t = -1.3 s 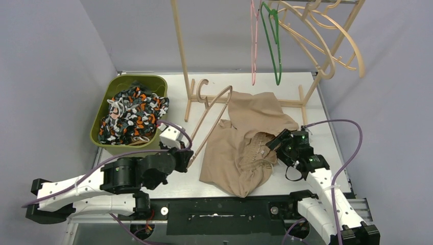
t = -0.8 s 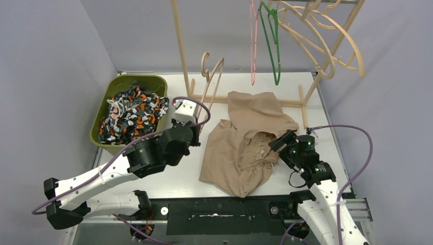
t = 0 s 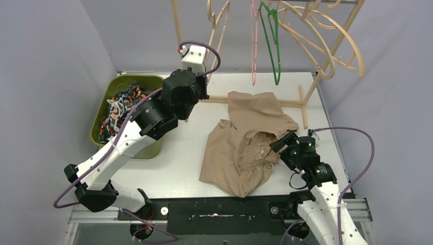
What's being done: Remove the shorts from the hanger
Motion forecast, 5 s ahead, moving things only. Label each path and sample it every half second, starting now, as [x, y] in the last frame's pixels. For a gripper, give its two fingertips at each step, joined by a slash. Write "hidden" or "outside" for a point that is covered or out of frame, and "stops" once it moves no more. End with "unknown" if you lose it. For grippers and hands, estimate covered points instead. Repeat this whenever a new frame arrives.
tan shorts: [246, 143] [246, 143] [246, 143] [246, 143] [246, 143] [244, 143] [243, 144] [242, 144] [240, 144] [232, 145] [202, 143]
light wooden hanger: [216, 38] [216, 34] [215, 30] [214, 29] [212, 35] stops
robot's left gripper: [204, 76]/[205, 77] [204, 63]/[204, 63] [209, 63]/[214, 64] [199, 71]/[218, 75] [178, 87]/[198, 92] [188, 134]/[202, 138] [216, 151]/[230, 157] [239, 146]/[253, 155] [242, 148]/[256, 156] [233, 155]/[233, 155] [190, 127]/[190, 127]
robot's right gripper: [271, 145]/[280, 156] [271, 146]/[281, 156] [271, 147]/[281, 157] [272, 148]/[282, 158] [276, 146]/[287, 155] [265, 152]/[265, 153] [260, 147]/[271, 153] [285, 145]/[297, 159] [287, 148]/[298, 163] stops

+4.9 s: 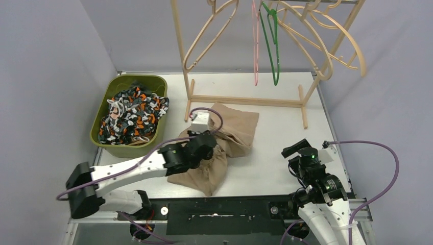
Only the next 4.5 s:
tan shorts: [214, 148] [172, 130] [145, 106] [128, 94] [140, 113] stops
robot's left gripper: [206, 137]/[206, 137] [149, 110]/[149, 110] [110, 74]/[111, 74] [90, 53]/[90, 53] [136, 117]/[136, 117] [115, 95]/[130, 88] [145, 117]/[152, 113] [125, 102]/[141, 94] [112, 101]/[130, 92] [112, 109]/[131, 101]
robot's right gripper: [285, 150]/[296, 164] [284, 149]/[295, 163] [280, 149]/[291, 163] [279, 150]/[290, 164] [277, 150]/[288, 163] [276, 150]/[288, 163] [275, 150]/[287, 163] [277, 142]/[290, 152] [291, 115]/[311, 119] [310, 92]/[338, 98]

